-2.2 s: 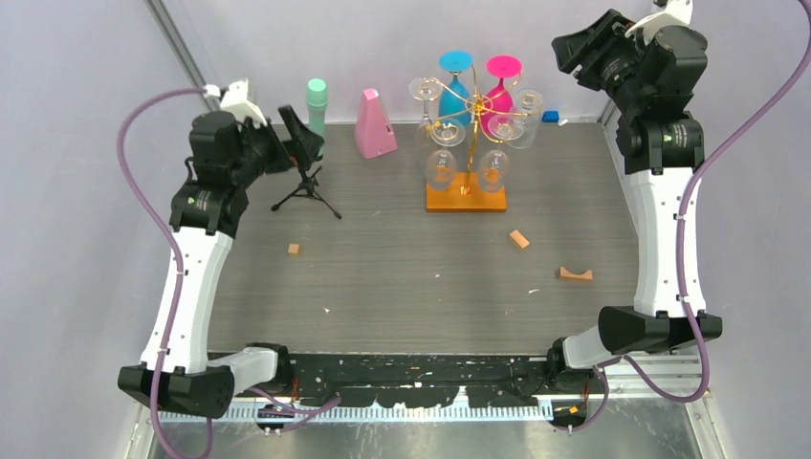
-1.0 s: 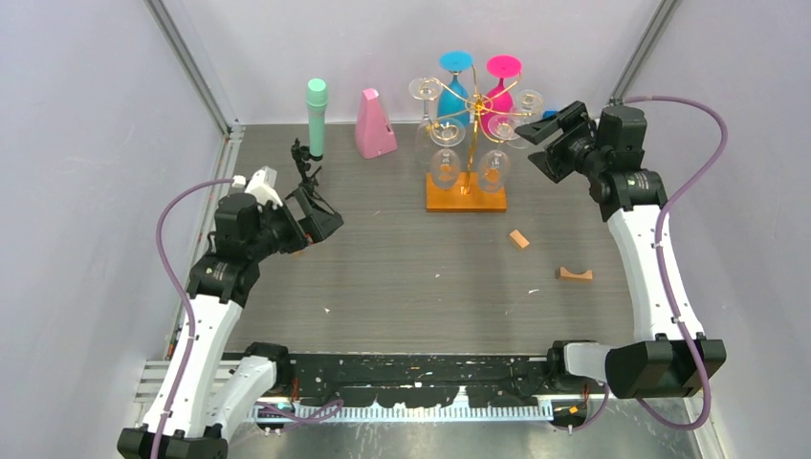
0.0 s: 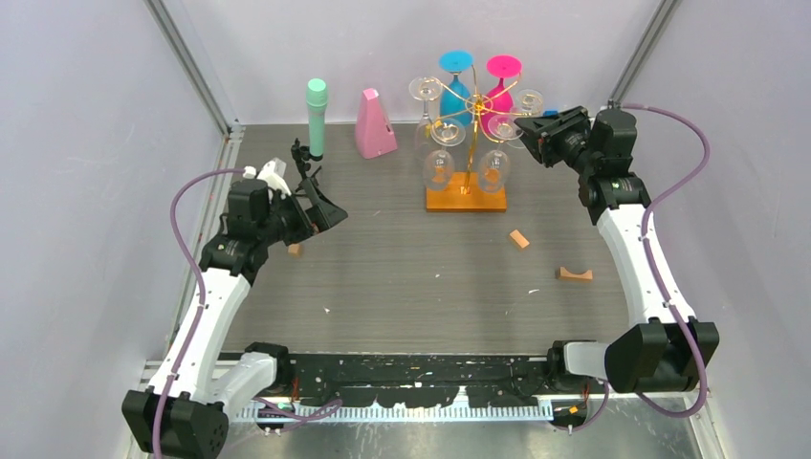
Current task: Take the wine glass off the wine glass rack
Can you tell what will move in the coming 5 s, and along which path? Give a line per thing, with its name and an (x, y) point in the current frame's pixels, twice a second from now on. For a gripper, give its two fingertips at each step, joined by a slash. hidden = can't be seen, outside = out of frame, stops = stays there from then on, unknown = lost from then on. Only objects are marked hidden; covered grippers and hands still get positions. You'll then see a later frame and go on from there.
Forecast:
clear wine glass: (495, 158) (493, 161) (493, 166) (496, 168) (495, 162) (490, 156) (494, 162) (495, 181) (478, 205) (411, 208) (392, 187)
robot's left gripper: (316, 226)/(345, 213) (314, 226)/(343, 214) (311, 224)/(341, 211) (310, 223)/(340, 211) (309, 223)/(340, 211) (307, 223)/(338, 211) (304, 220)/(336, 209) (302, 215)/(335, 209) (327, 182)/(352, 194) (343, 180)/(362, 205) (372, 183)/(383, 217)
robot's right gripper: (517, 122)/(519, 132) (509, 127)/(509, 128) (508, 132)/(508, 132) (507, 133)/(508, 133) (498, 131)/(499, 131) (492, 119)/(493, 120) (509, 120)/(509, 120) (524, 136)/(524, 136) (482, 175)/(482, 176) (408, 183)/(409, 184) (391, 165)/(391, 165)

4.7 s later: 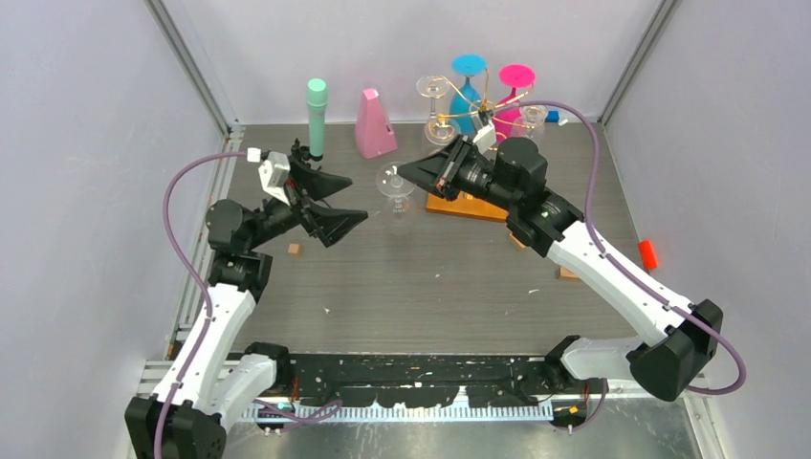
clear wine glass: (398, 194) (387, 181) (377, 183) (379, 202) (350, 179) (325, 174) (325, 175) (323, 172) (322, 171) (326, 174) (341, 185)
robot's left gripper: (352, 181)/(367, 212) (373, 172)/(386, 205) (387, 175)/(394, 196) (391, 181)/(392, 183) (348, 149)/(349, 149) (301, 143)/(302, 142) (309, 148)/(309, 147) (302, 147)/(302, 146) (303, 148)/(303, 146) (302, 147)/(301, 146) (294, 169)/(294, 154)
robot's right gripper: (400, 171)/(400, 172) (389, 165)/(389, 165) (381, 167)/(381, 168) (378, 158)/(383, 167) (397, 164)/(410, 175) (374, 179)/(385, 188) (358, 180)/(363, 185) (357, 185)/(365, 188) (348, 181)/(354, 183) (343, 178)/(344, 178) (343, 174)/(344, 174)

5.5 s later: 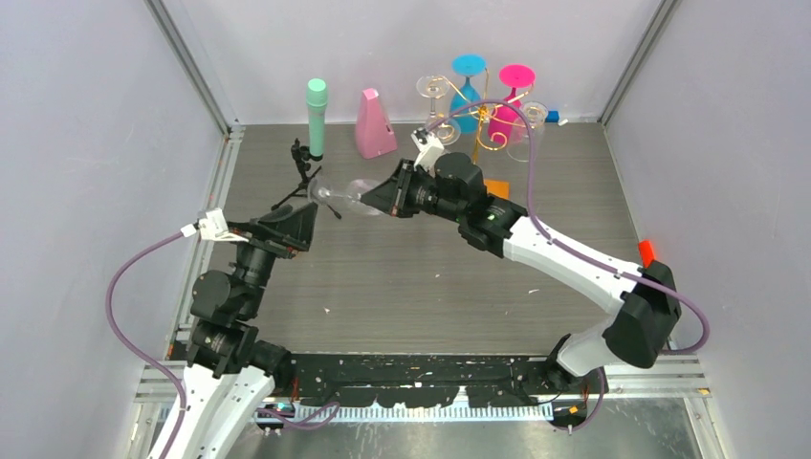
clear wine glass: (356, 197) (437, 232) (513, 259) (546, 267) (553, 266) stops
robot's left gripper: (290, 204)/(314, 201) (293, 202)/(328, 207) (305, 208)/(340, 209) (307, 211)/(342, 215) (306, 211)/(341, 215) (303, 210)/(339, 214) (304, 208)/(340, 212) (308, 205)/(344, 208) (304, 204)/(340, 207) (298, 203)/(336, 206) (297, 203)/(335, 206)
robot's right gripper: (364, 199)/(366, 199) (434, 238)/(436, 238) (509, 251)/(510, 251) (543, 258)/(544, 258) (543, 250)/(548, 252) (547, 227)/(564, 235) (515, 171)/(530, 183) (471, 139)/(480, 156) (453, 140)/(461, 157) (447, 136)/(453, 149) (456, 132)/(457, 133)

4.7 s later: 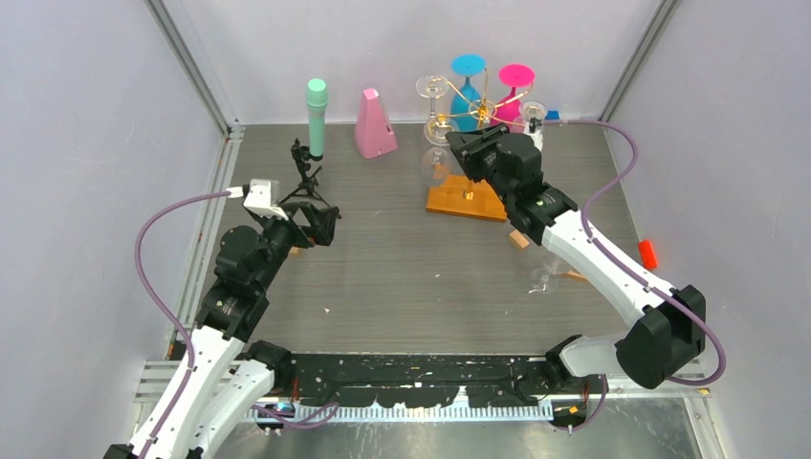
clear wine glass: (437, 155) (446, 154) (450, 154) (447, 149) (446, 144) (451, 142) (463, 142) (470, 160) (442, 185) (413, 200) (397, 190)
robot's left gripper: (298, 203)/(335, 206) (297, 203)/(335, 206) (297, 203)/(335, 206) (297, 203)/(335, 206) (297, 203)/(335, 206) (297, 203)/(335, 206) (298, 203)/(335, 206) (308, 203)/(344, 209) (366, 184)/(389, 198) (402, 172)/(413, 195) (419, 186)/(420, 189)
robot's right gripper: (450, 136)/(454, 146) (456, 131)/(457, 132) (457, 131)/(457, 132) (454, 124)/(454, 125) (451, 120)/(451, 120) (458, 115)/(458, 116) (472, 119)/(472, 120) (480, 135)/(480, 136) (459, 160)/(460, 161) (428, 172)/(428, 173) (420, 171)/(420, 172)

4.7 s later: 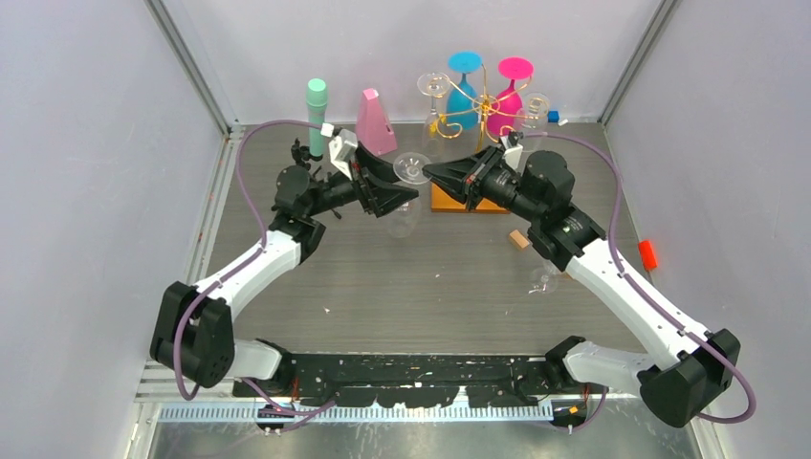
clear wine glass: (405, 200) (391, 182) (376, 163) (363, 149) (364, 145) (369, 141) (370, 139) (375, 145) (404, 181) (456, 229) (495, 259)
robot's left gripper: (412, 174)/(417, 190) (421, 187)/(421, 189) (398, 146)/(399, 147) (349, 111)/(351, 110) (356, 113)/(356, 112) (364, 105)/(364, 104) (365, 110)/(366, 106) (356, 138)/(363, 134) (310, 184)/(333, 178) (286, 195)/(322, 191) (293, 197)/(331, 196)
robot's right gripper: (424, 170)/(424, 171) (421, 169)/(421, 171) (447, 169)/(451, 186) (418, 176)/(420, 186) (409, 170)/(406, 178) (398, 155)/(395, 162) (397, 152)/(397, 152) (397, 150)/(397, 150) (418, 186)/(419, 186) (459, 230)/(460, 230) (489, 258)/(491, 258)

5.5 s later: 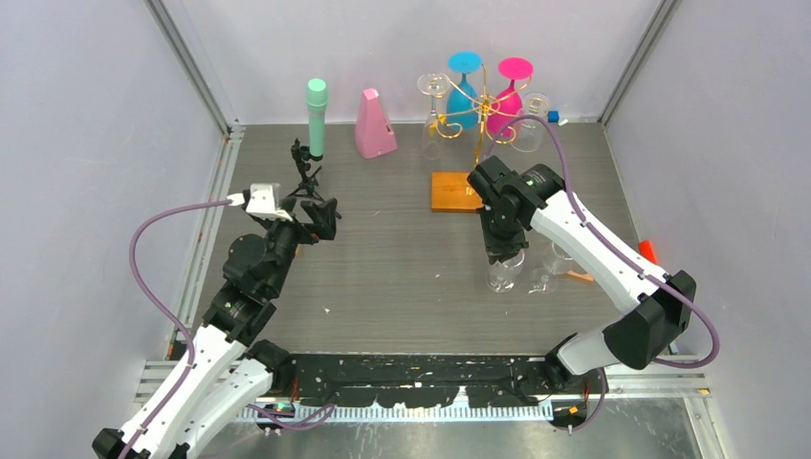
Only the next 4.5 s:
robot's left gripper: (295, 197)/(333, 198) (296, 197)/(334, 198) (294, 198)/(332, 199) (293, 206)/(331, 207) (301, 216)/(338, 219) (308, 217)/(344, 222) (314, 216)/(351, 222) (315, 217)/(352, 224) (308, 217)/(346, 223) (306, 217)/(345, 224)
robot's right gripper: (496, 262)/(497, 261) (498, 266)/(500, 266) (494, 262)/(508, 261) (493, 230)/(518, 230) (492, 142)/(527, 152) (543, 90)/(570, 112) (550, 91)/(561, 112) (541, 91)/(548, 108) (543, 95)/(546, 103) (544, 95)/(545, 97)

